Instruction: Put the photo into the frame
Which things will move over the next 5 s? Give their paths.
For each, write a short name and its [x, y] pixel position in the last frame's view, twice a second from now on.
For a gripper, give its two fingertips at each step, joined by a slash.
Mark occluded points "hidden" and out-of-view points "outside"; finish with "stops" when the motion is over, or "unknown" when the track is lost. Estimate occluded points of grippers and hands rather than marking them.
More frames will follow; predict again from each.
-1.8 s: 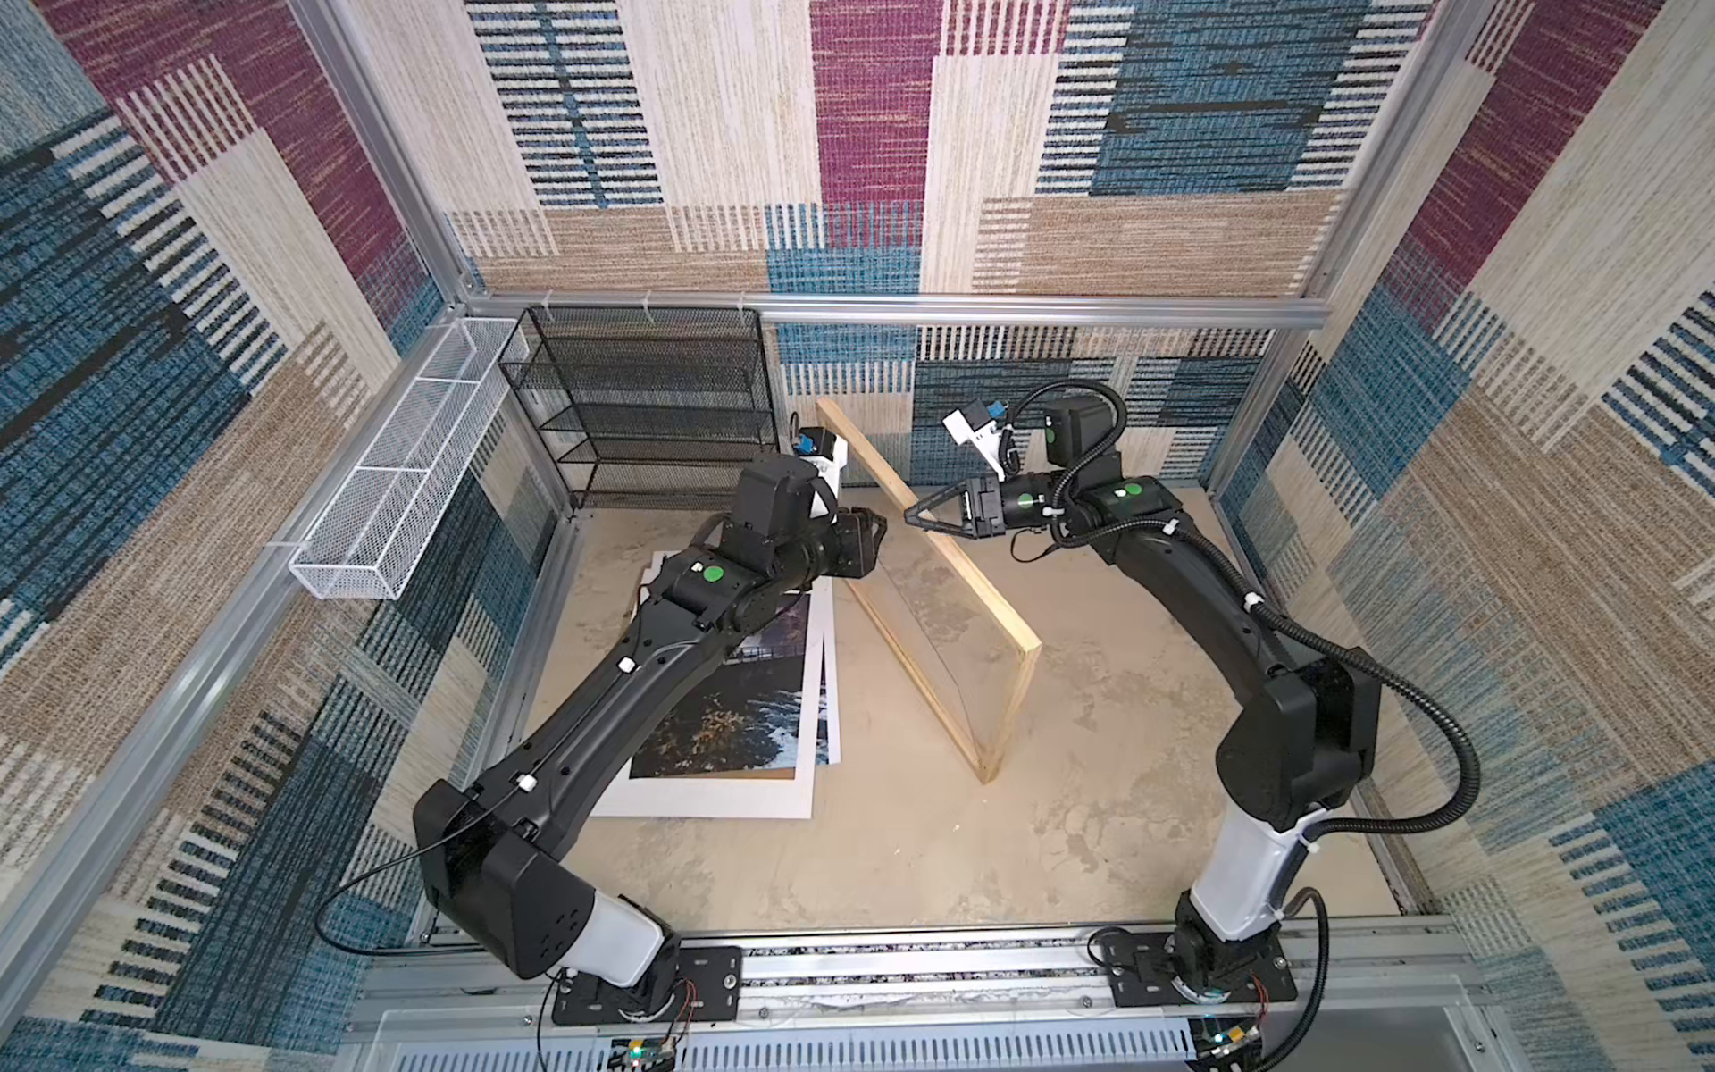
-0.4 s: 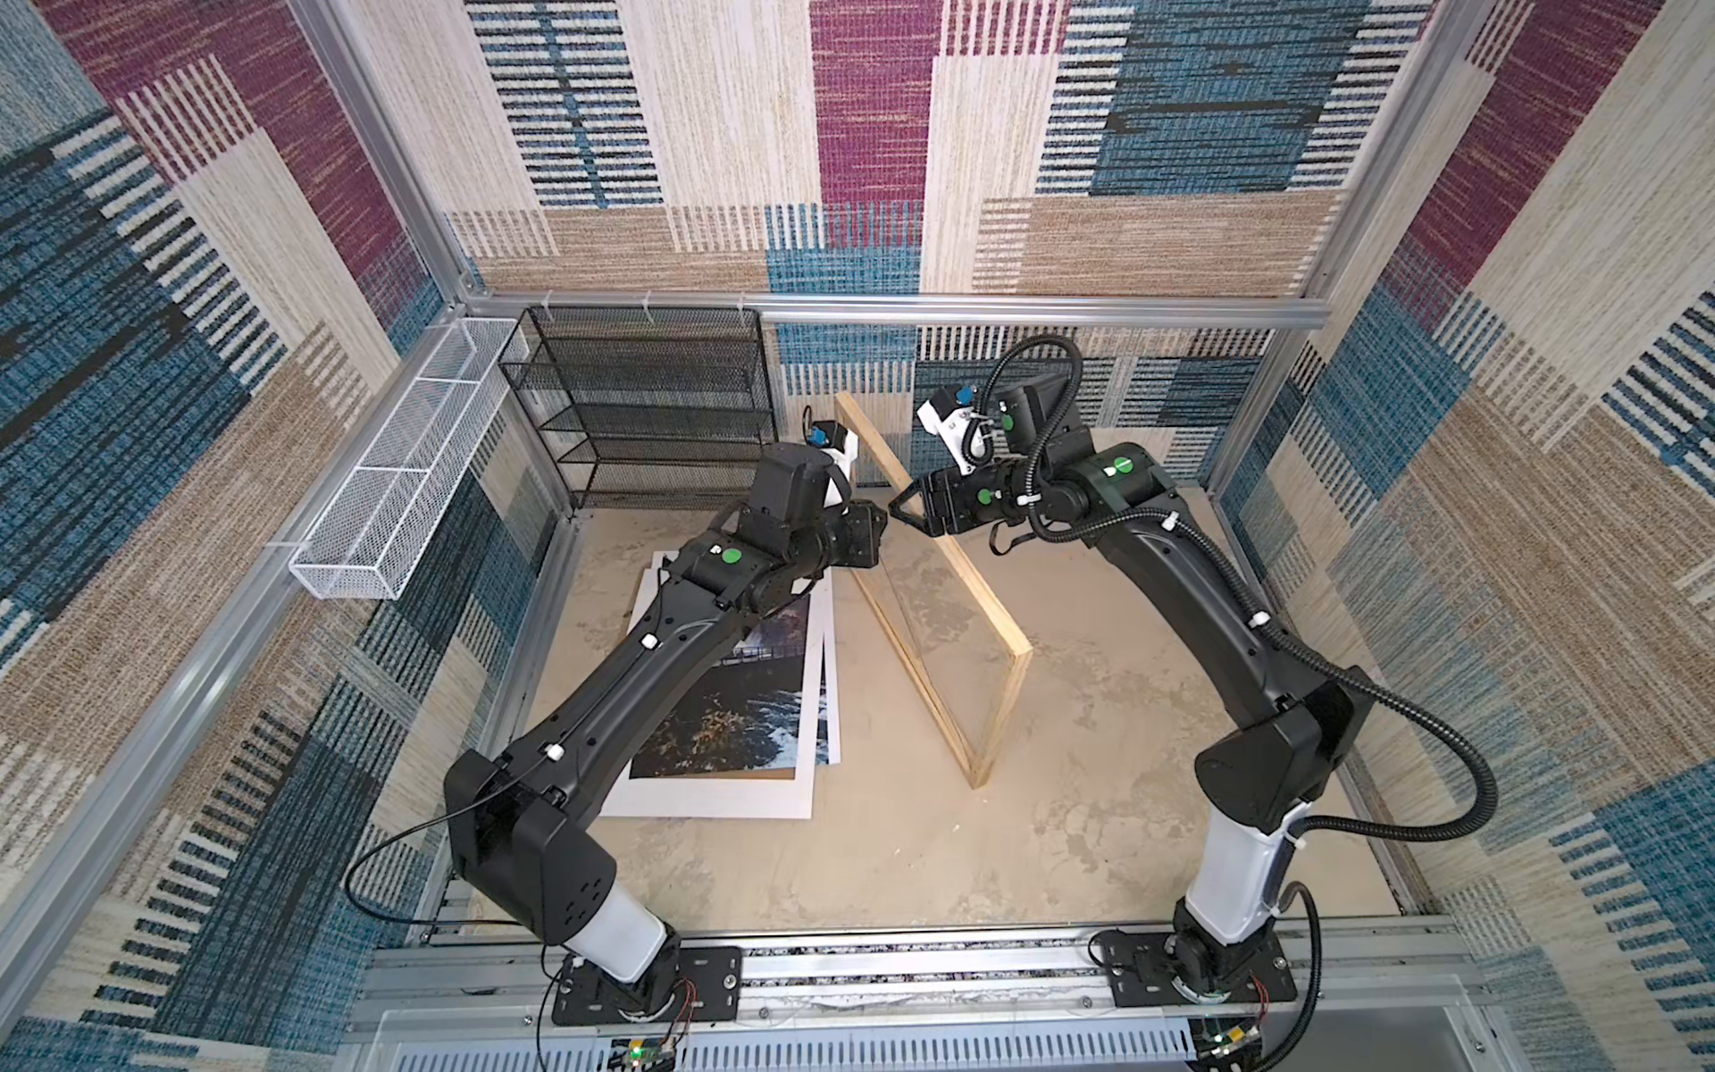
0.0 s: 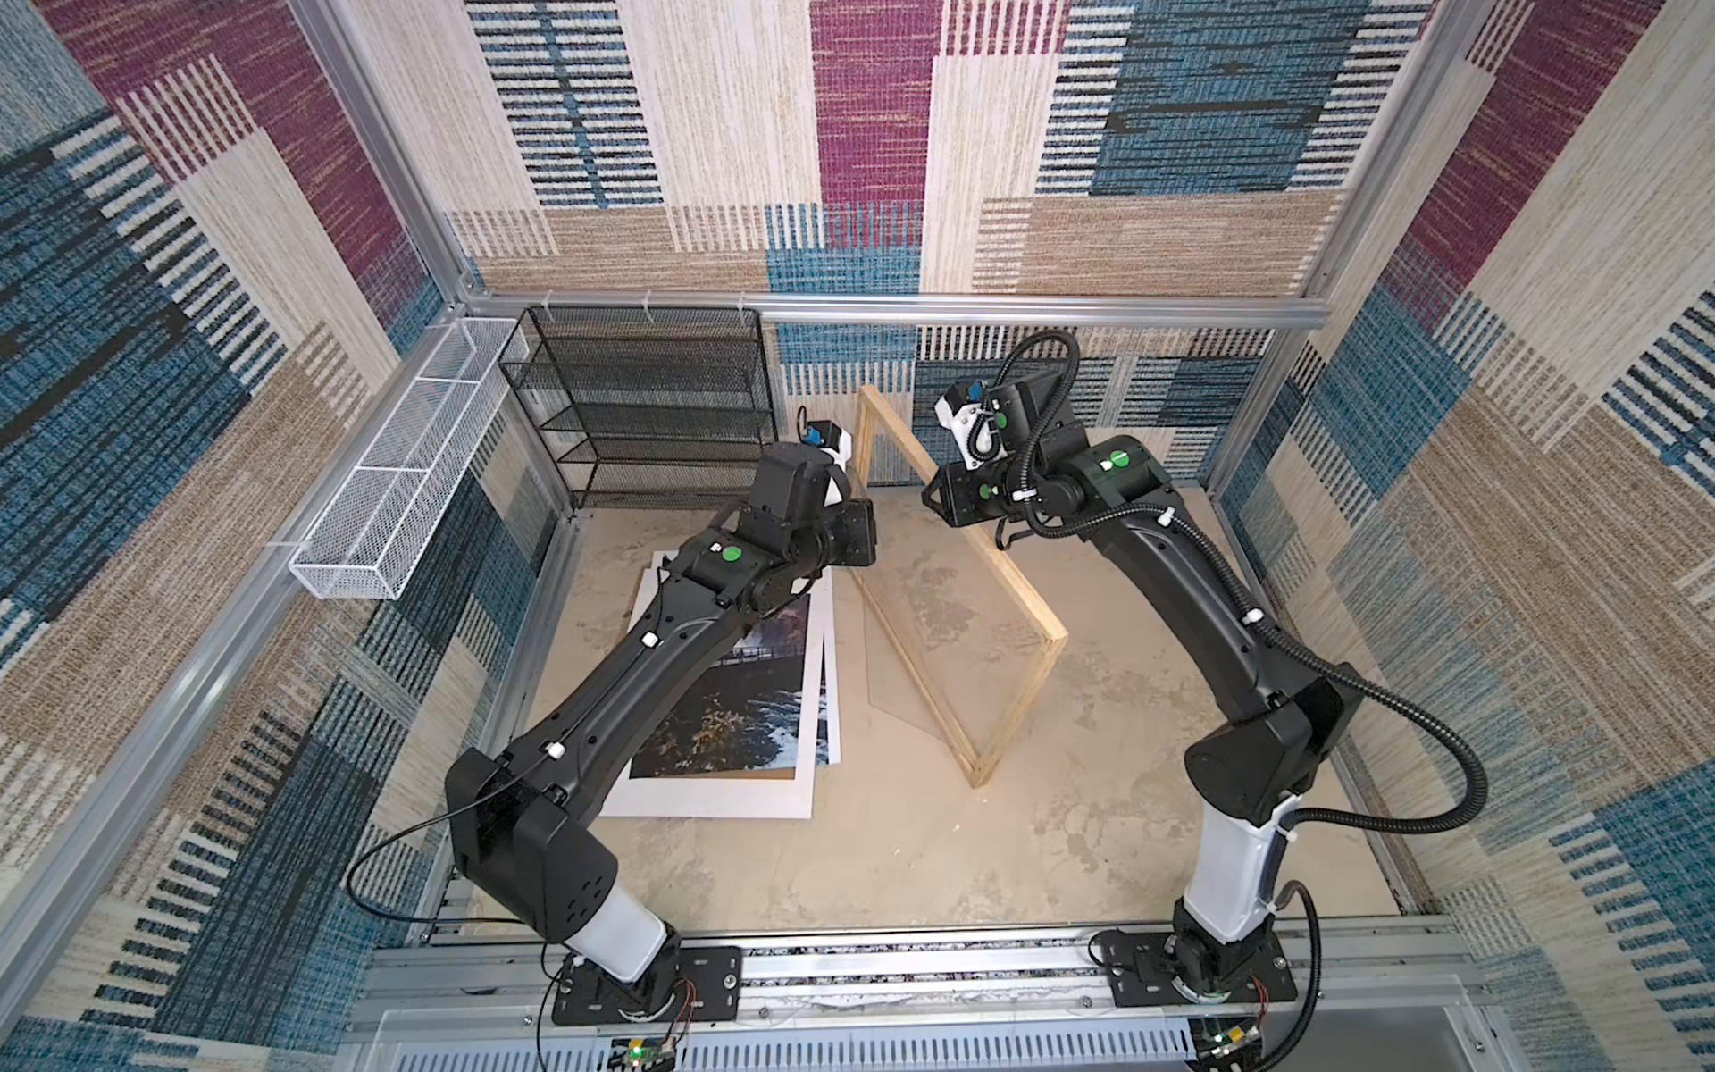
wooden picture frame: [941, 590] [997, 592] [991, 651] [975, 689] [975, 689] [978, 682] [973, 673] stops
clear plastic sheet: [911, 598] [900, 590] [879, 582] [879, 587] [895, 582] [923, 589] [937, 598] [945, 604] [950, 607] [954, 612] [959, 631]
robot's left gripper: [867, 518]/[871, 518] [866, 500]/[868, 500] [853, 471]/[855, 471] [858, 485]/[860, 485] [903, 495]/[904, 495] [965, 507]/[967, 507] [998, 524]/[999, 524] [1012, 537]/[1013, 537] [1016, 544]/[1018, 545] [1019, 548]/[1033, 551] [1004, 552]/[1020, 555]
robot's right gripper: [924, 498]/[940, 494] [1035, 505]/[1048, 507] [1066, 598]/[1077, 602] [1076, 666]/[1097, 675] [1088, 625]/[1126, 642] [1062, 576]/[1090, 596] [1075, 522]/[1096, 542] [1062, 519]/[1078, 549] [1026, 502]/[1045, 534] [1022, 512]/[1045, 544] [1020, 535]/[1041, 563]

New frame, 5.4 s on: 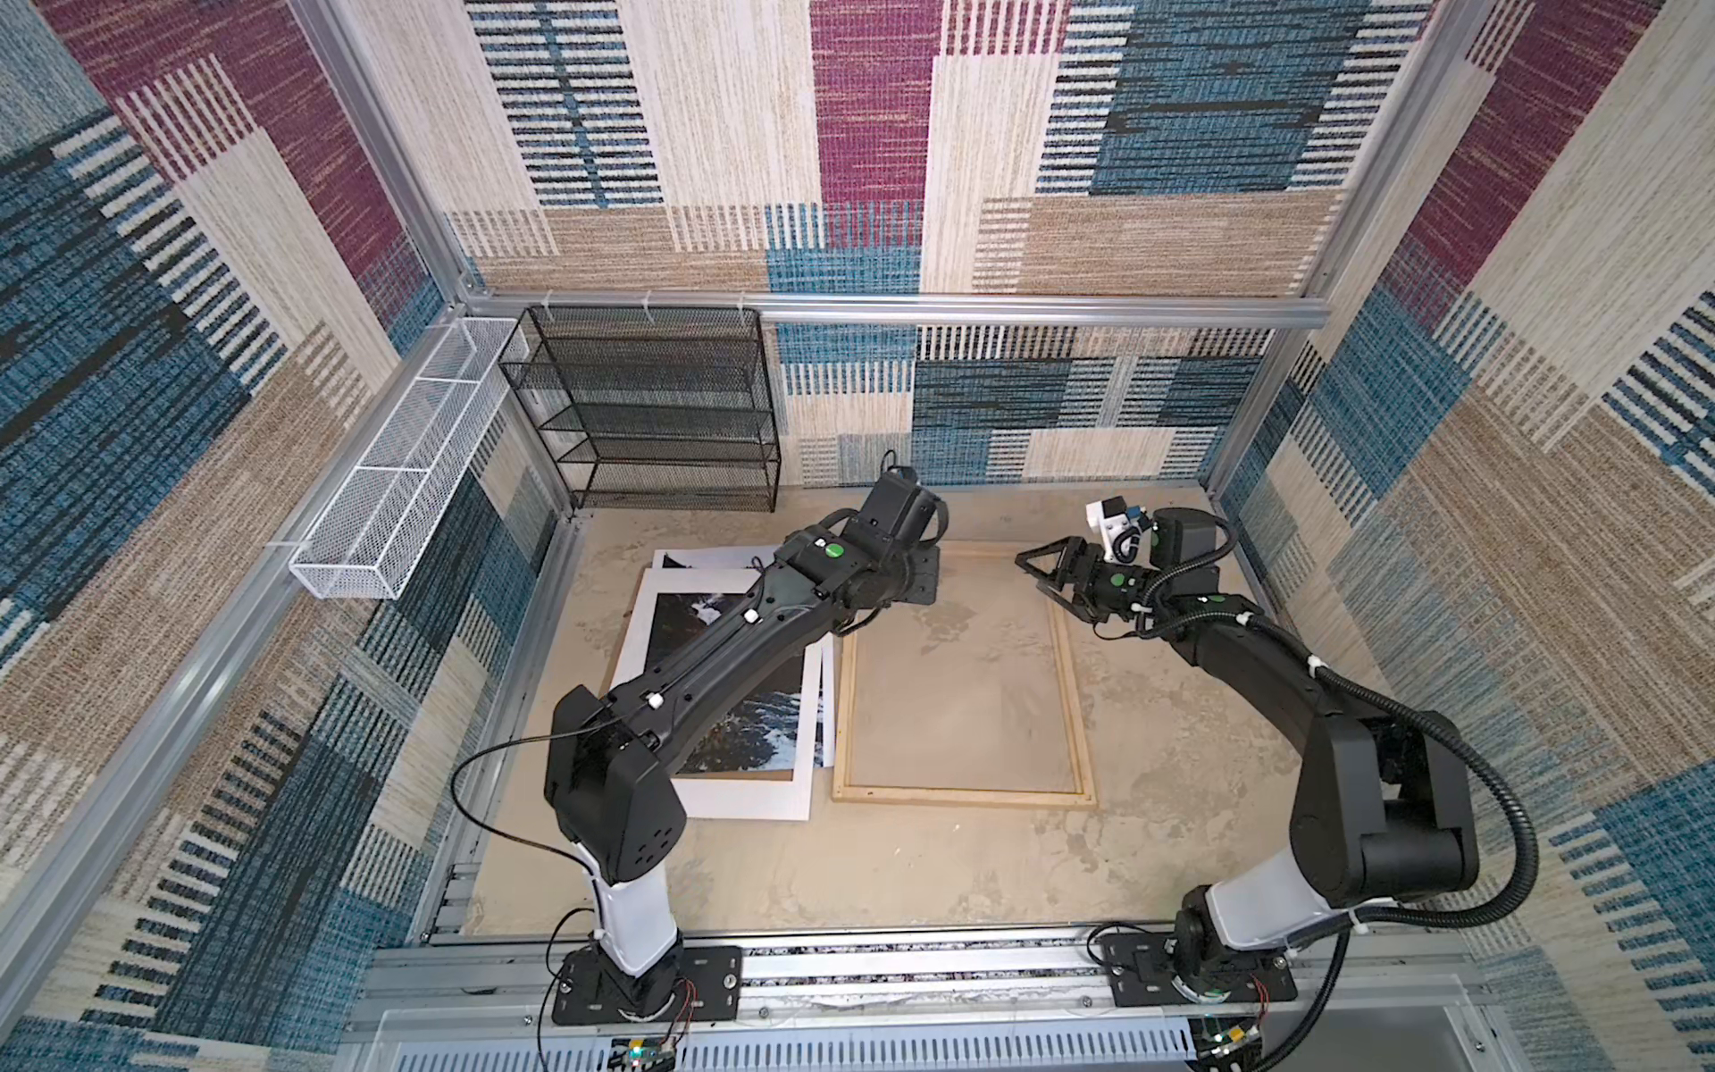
robot's left gripper: [903, 567]/[920, 569] [834, 647]/[842, 647] [831, 670]/[834, 670] [837, 676]/[838, 676] [829, 653]/[830, 653] [821, 652]/[823, 652] [826, 652]/[827, 652] [826, 659]/[827, 659] stops
robot's right gripper: [1017, 559]/[1036, 583] [1013, 576]/[1031, 596] [1012, 592]/[1022, 602] [1010, 613]/[1011, 614] [1011, 583]/[1011, 583] [1004, 567]/[1004, 567] [1016, 572]/[1016, 573] [1016, 596]/[1016, 596] stops

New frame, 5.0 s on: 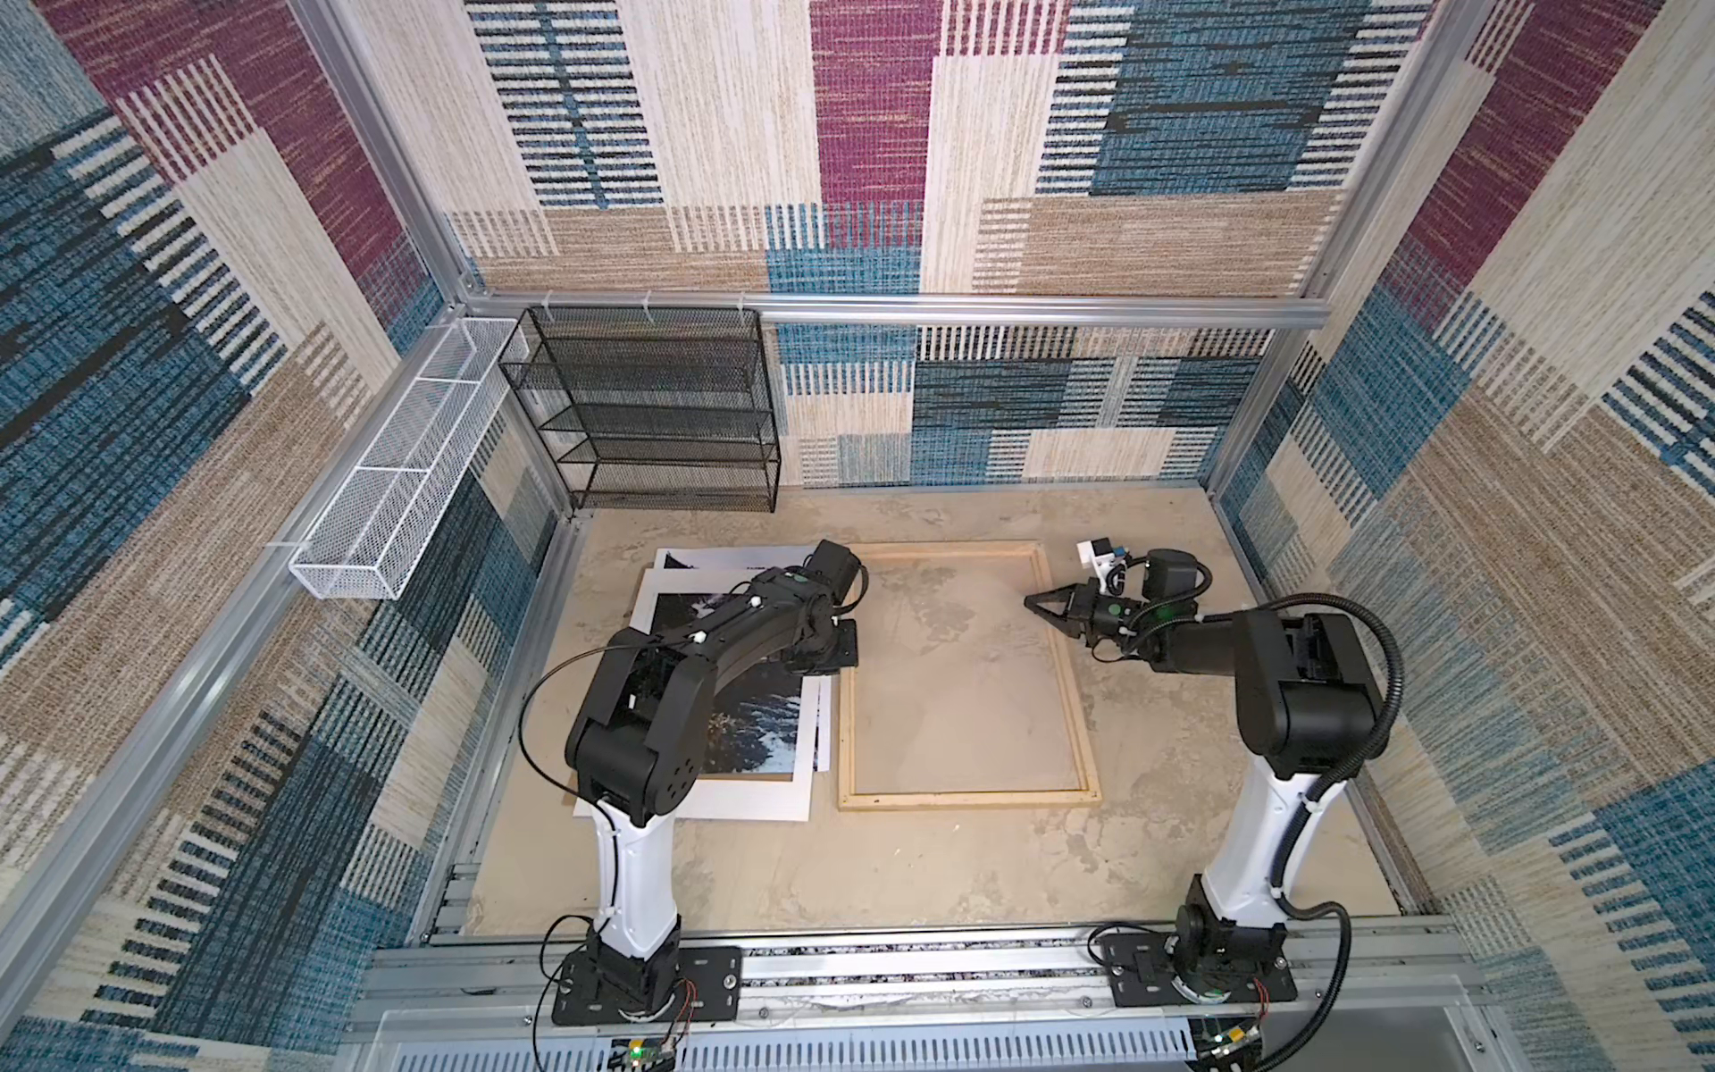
robot's right gripper: [1026, 600]/[1026, 601] [1030, 585]/[1030, 585] [1028, 569]/[1028, 570] [1027, 543]/[1026, 543] [1023, 525]/[1023, 525] [1003, 565]/[1003, 566] [1011, 598]/[1011, 599] [1014, 619]/[1014, 620] stops

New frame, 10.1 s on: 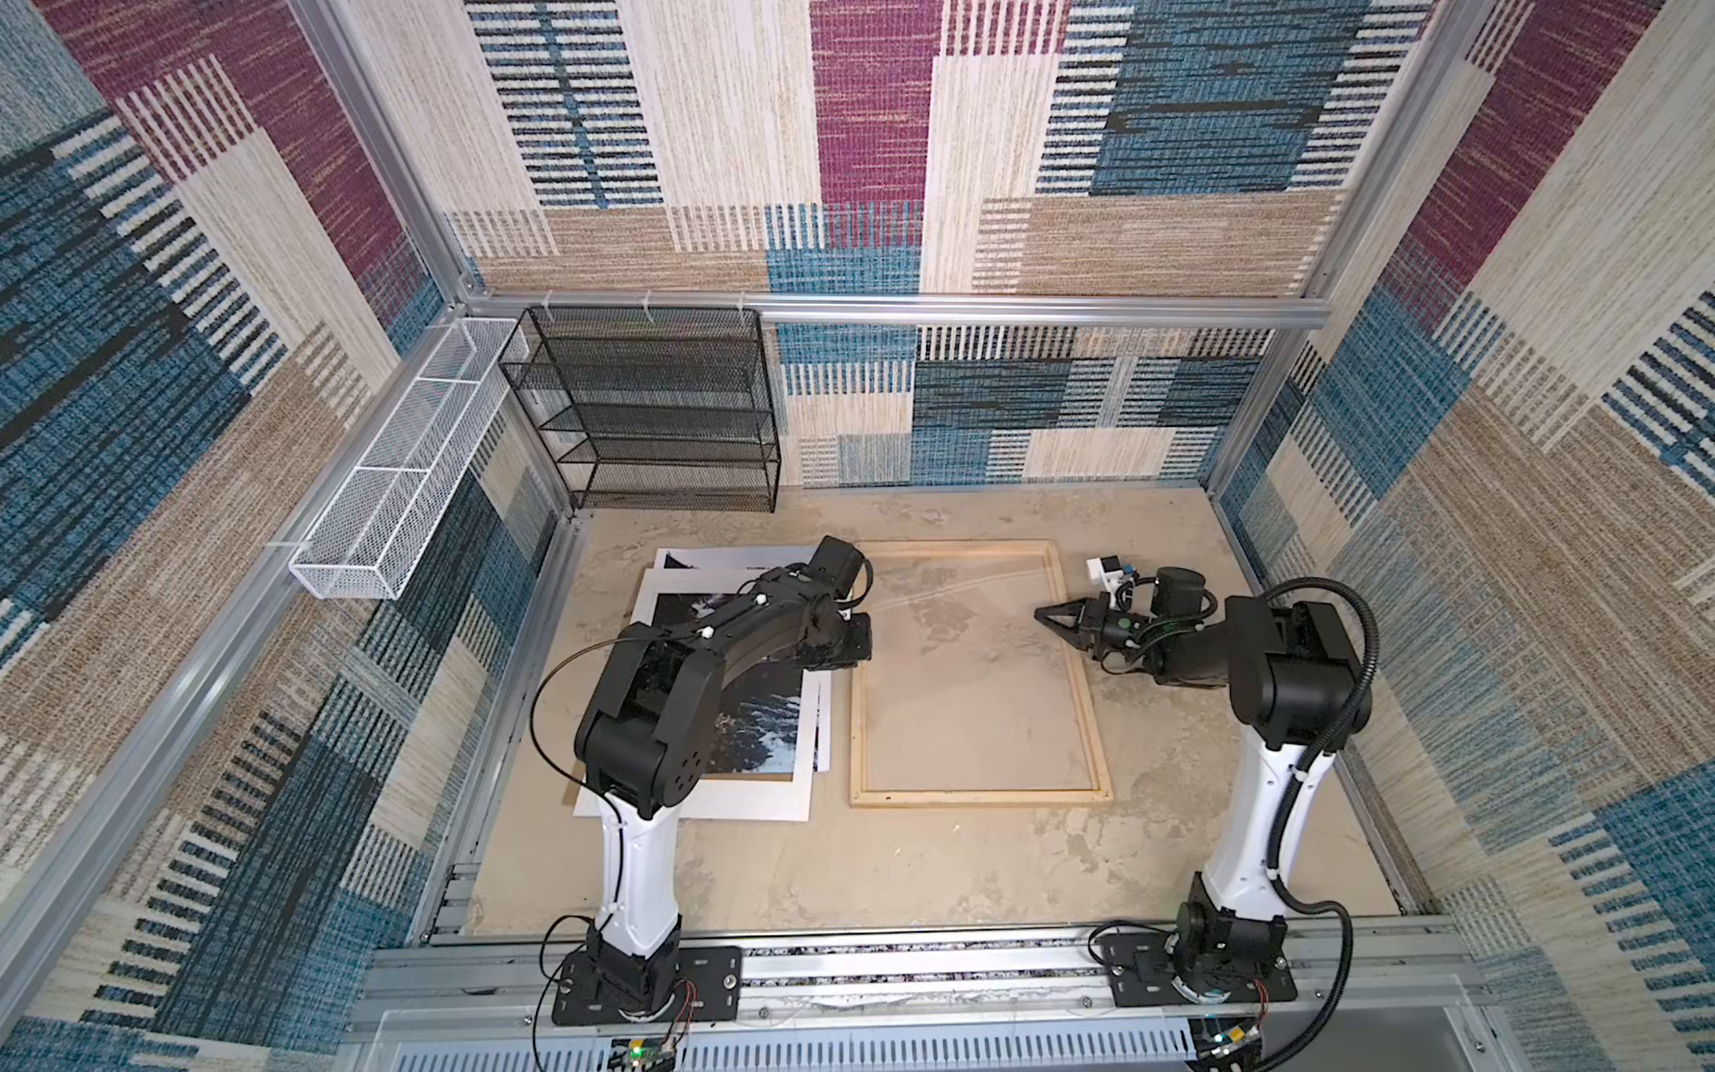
robot's right gripper: [1037, 613]/[1037, 613] [1037, 613]/[1037, 613] [1034, 613]/[1034, 613] [1031, 604]/[1033, 609] [1031, 600]/[1039, 614] [1029, 595]/[1043, 610] [1027, 596]/[1044, 612] [1032, 592]/[1054, 608] [1039, 588]/[1065, 603] [1046, 582]/[1075, 598] [1025, 588]/[1053, 601]

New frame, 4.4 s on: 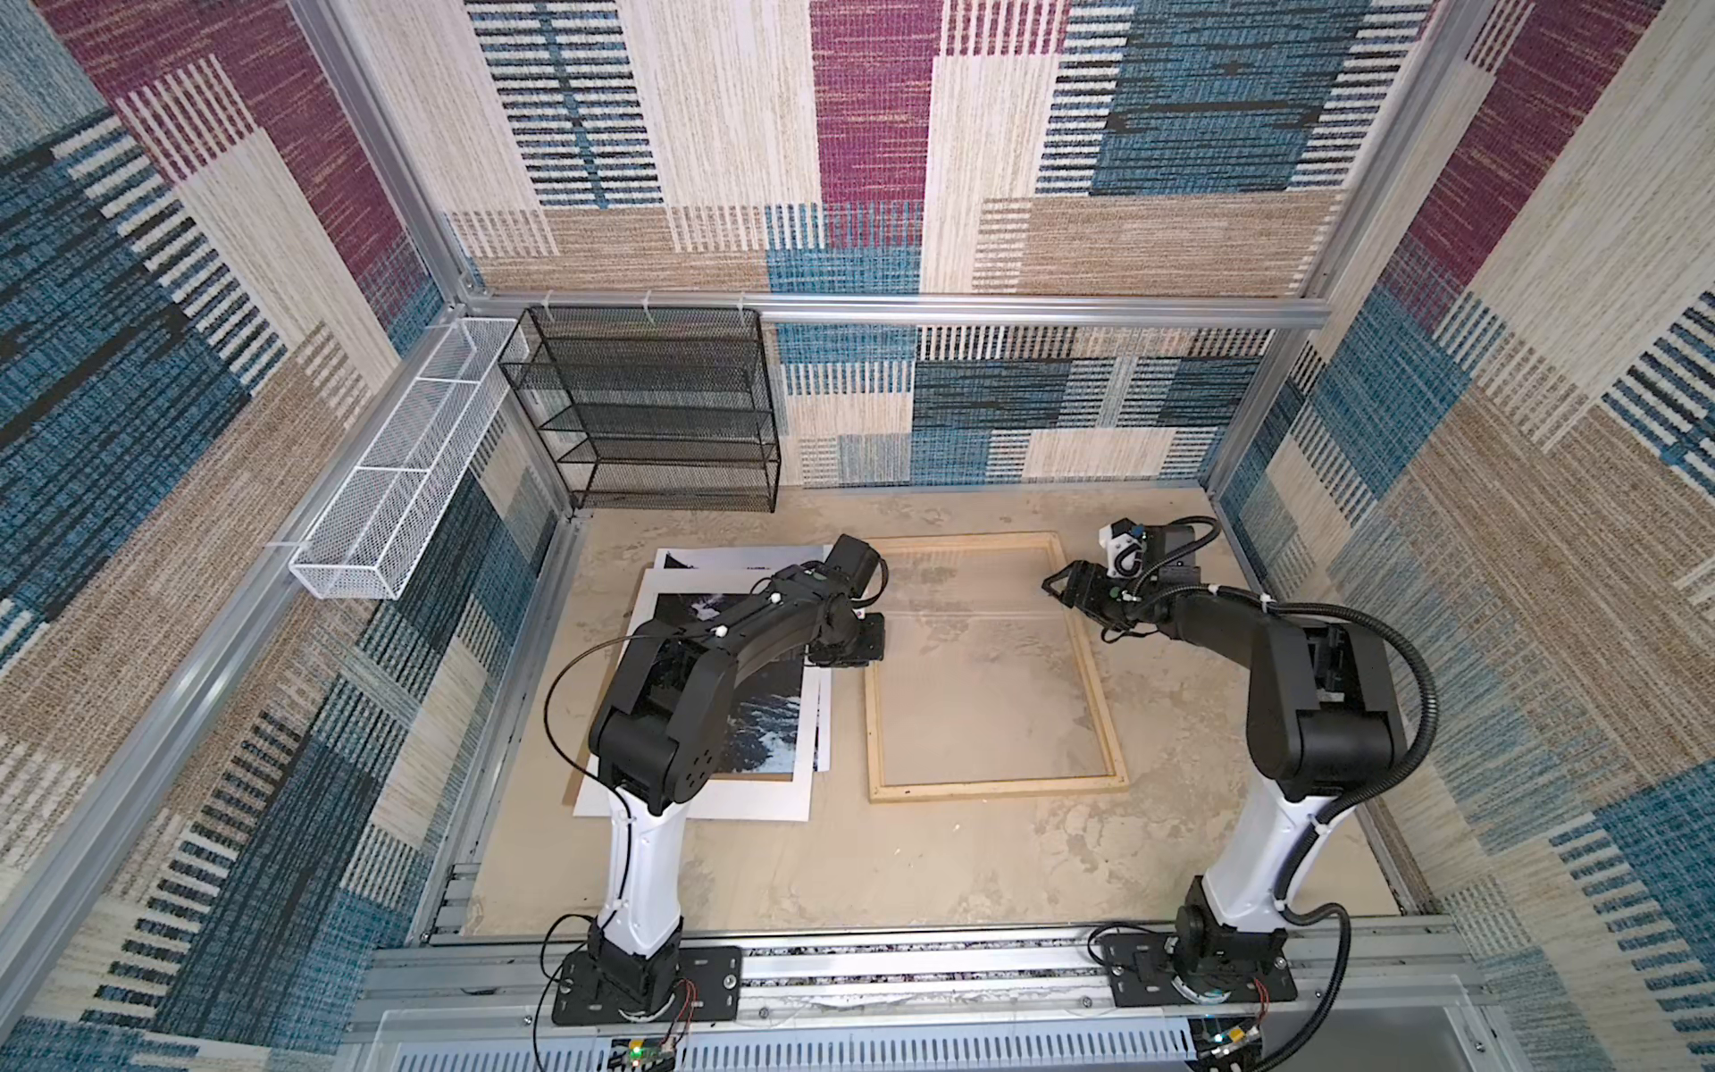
robot's left gripper: [865, 659]/[868, 658] [859, 658]/[869, 657] [801, 658]/[823, 657] [770, 711]/[783, 711] [769, 730]/[776, 729] [775, 729]/[781, 728] [781, 730]/[786, 729] [788, 725]/[793, 724] [794, 720]/[800, 720] [803, 722]/[808, 722] [763, 698]/[770, 697]
robot's right gripper: [1045, 584]/[1074, 600] [1037, 585]/[1066, 599] [922, 602]/[946, 609] [838, 647]/[855, 652] [808, 661]/[827, 668] [799, 653]/[822, 662] [794, 685]/[821, 694] [802, 691]/[832, 704] [799, 693]/[824, 705] [802, 705]/[809, 708] [783, 684]/[784, 684]

